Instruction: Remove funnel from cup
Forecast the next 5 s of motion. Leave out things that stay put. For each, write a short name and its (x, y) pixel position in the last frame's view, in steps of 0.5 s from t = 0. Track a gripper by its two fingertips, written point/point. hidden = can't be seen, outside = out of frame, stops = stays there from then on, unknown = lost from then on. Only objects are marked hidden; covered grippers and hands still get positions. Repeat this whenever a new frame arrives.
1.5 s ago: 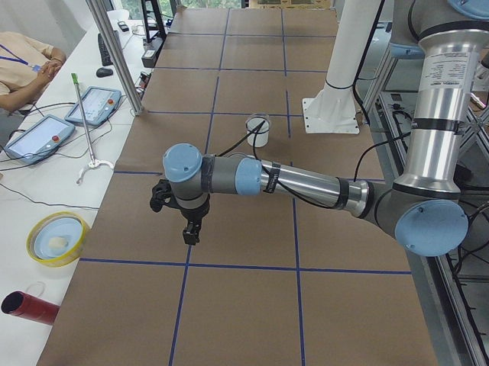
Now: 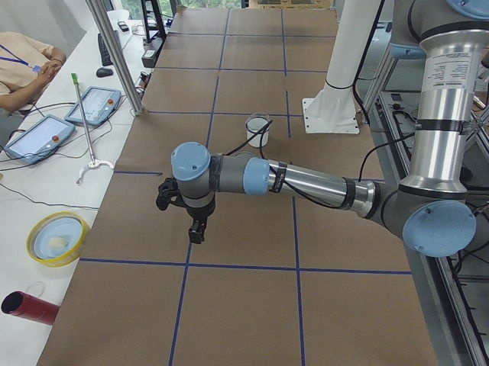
robot's left gripper: (201, 240)/(210, 214) (198, 239)/(207, 213) (198, 244)/(205, 218) (197, 233)/(203, 206) (201, 192)/(200, 168) (208, 151)/(198, 133) (227, 131)/(218, 118) (244, 125)/(237, 114) (256, 123)/(249, 115) (258, 121)/(254, 116) (258, 116)/(257, 115)

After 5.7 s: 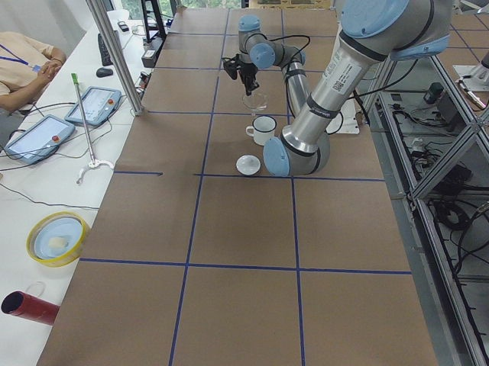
clear glass funnel: (254, 103) (224, 107) (199, 116) (175, 127) (171, 132) (171, 136) (171, 140) (171, 143) stops
robot's left gripper: (246, 95)/(245, 94) (221, 98)/(220, 97) (189, 110)/(189, 110) (167, 120)/(166, 119) (163, 128)/(162, 127) (162, 129)/(161, 129) (166, 133)/(162, 124) (172, 138)/(165, 120) (176, 143)/(169, 125) (197, 149)/(191, 133) (221, 153)/(214, 138)

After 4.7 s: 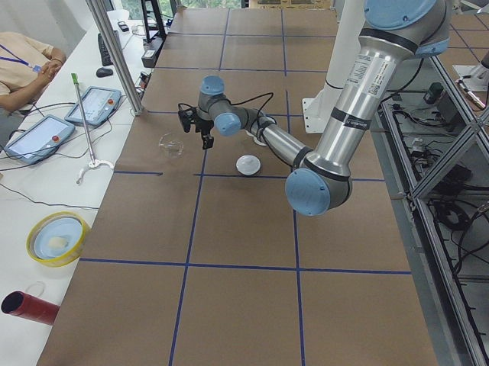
white round lid: (248, 165) (248, 165) (248, 165) (248, 165) (248, 165) (248, 165) (244, 158) (239, 149) (240, 139) (251, 129) (261, 120)
robot's left gripper: (204, 150)/(198, 134) (231, 156)/(223, 142) (255, 155)/(246, 143) (257, 157)/(248, 146) (253, 164)/(246, 152) (253, 167)/(246, 156) (251, 165)/(247, 159) (242, 154)/(239, 149) (240, 125)/(236, 119) (257, 117)/(252, 114) (265, 117)/(260, 114)

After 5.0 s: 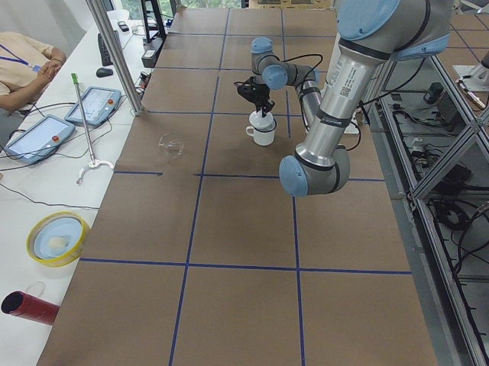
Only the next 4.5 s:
robot's left gripper: (265, 117)/(260, 114) (266, 118)/(261, 115) (266, 118)/(261, 115) (265, 121)/(260, 118) (267, 119)/(255, 110) (238, 125)/(231, 111) (199, 163)/(200, 145) (179, 246)/(190, 221) (193, 283)/(202, 252) (192, 269)/(200, 240)

